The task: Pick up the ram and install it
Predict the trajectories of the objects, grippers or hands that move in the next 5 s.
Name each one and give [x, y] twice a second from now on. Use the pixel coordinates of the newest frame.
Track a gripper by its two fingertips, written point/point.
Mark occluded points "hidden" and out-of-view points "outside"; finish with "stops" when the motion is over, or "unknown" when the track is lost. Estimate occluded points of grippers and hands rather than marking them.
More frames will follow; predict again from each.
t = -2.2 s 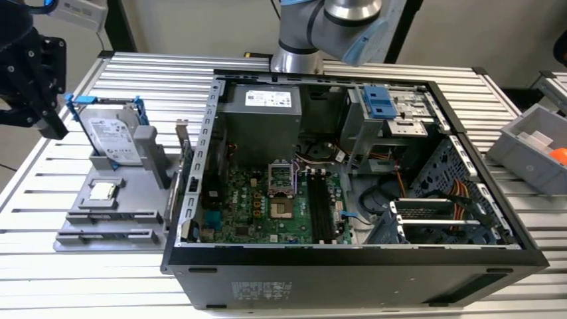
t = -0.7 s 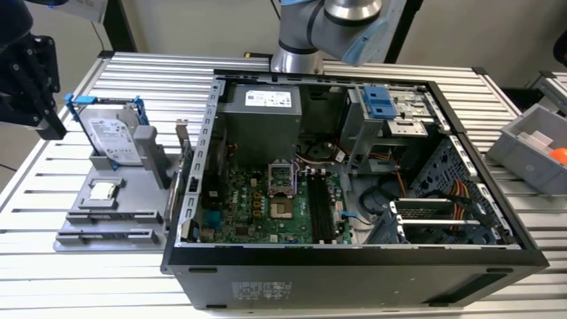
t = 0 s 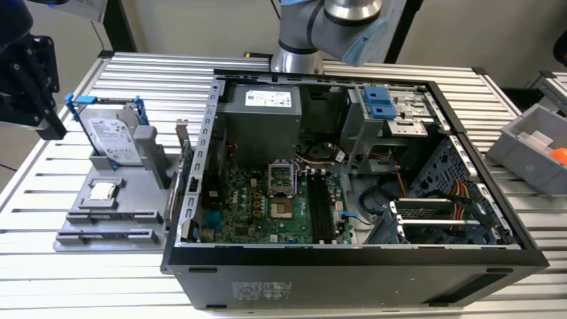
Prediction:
gripper: [56, 135]/[56, 135] [56, 135]/[56, 135] [63, 103]/[36, 155] [63, 102]/[36, 156] [63, 102]/[36, 156] [63, 102]/[36, 156] [64, 102]/[37, 156] [68, 103]/[42, 157] stops

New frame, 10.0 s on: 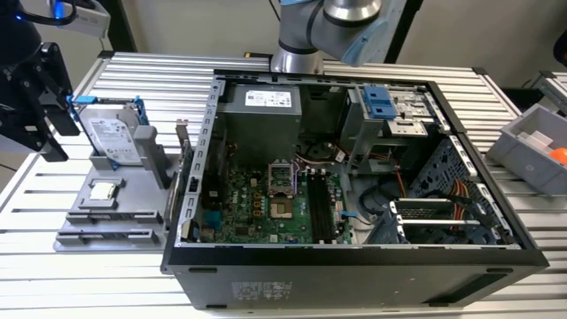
gripper: [72, 114]/[46, 167] [72, 115]/[47, 168] [73, 116]/[48, 169] [73, 117]/[48, 170] [74, 118]/[49, 171] [74, 119]/[49, 171] [75, 120]/[50, 173] [76, 121]/[51, 174] stops

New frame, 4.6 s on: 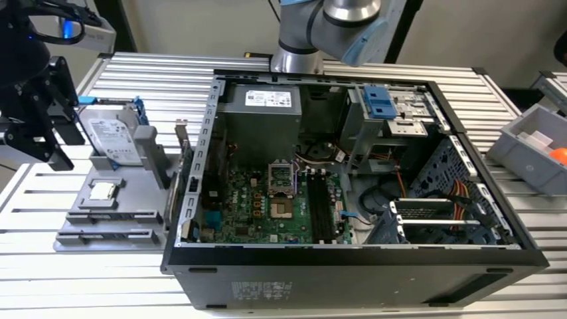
gripper: [77, 124]/[53, 177] [78, 125]/[54, 178] [78, 126]/[54, 179] [79, 128]/[55, 180] [80, 129]/[56, 181] [80, 130]/[56, 182] [81, 131]/[57, 183] [81, 132]/[58, 184] stops

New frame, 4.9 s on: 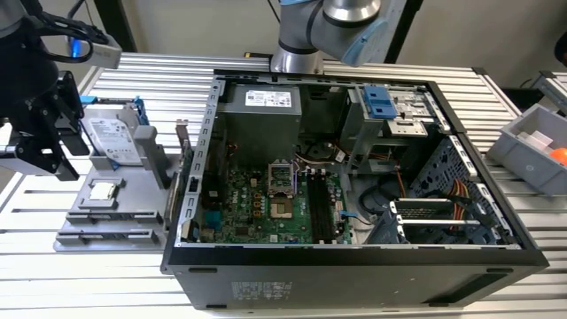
gripper: [82, 135]/[59, 187] [83, 136]/[60, 188] [83, 137]/[60, 189] [84, 138]/[61, 190] [84, 139]/[61, 191] [85, 140]/[62, 192] [85, 142]/[63, 193] [86, 143]/[64, 195] stops

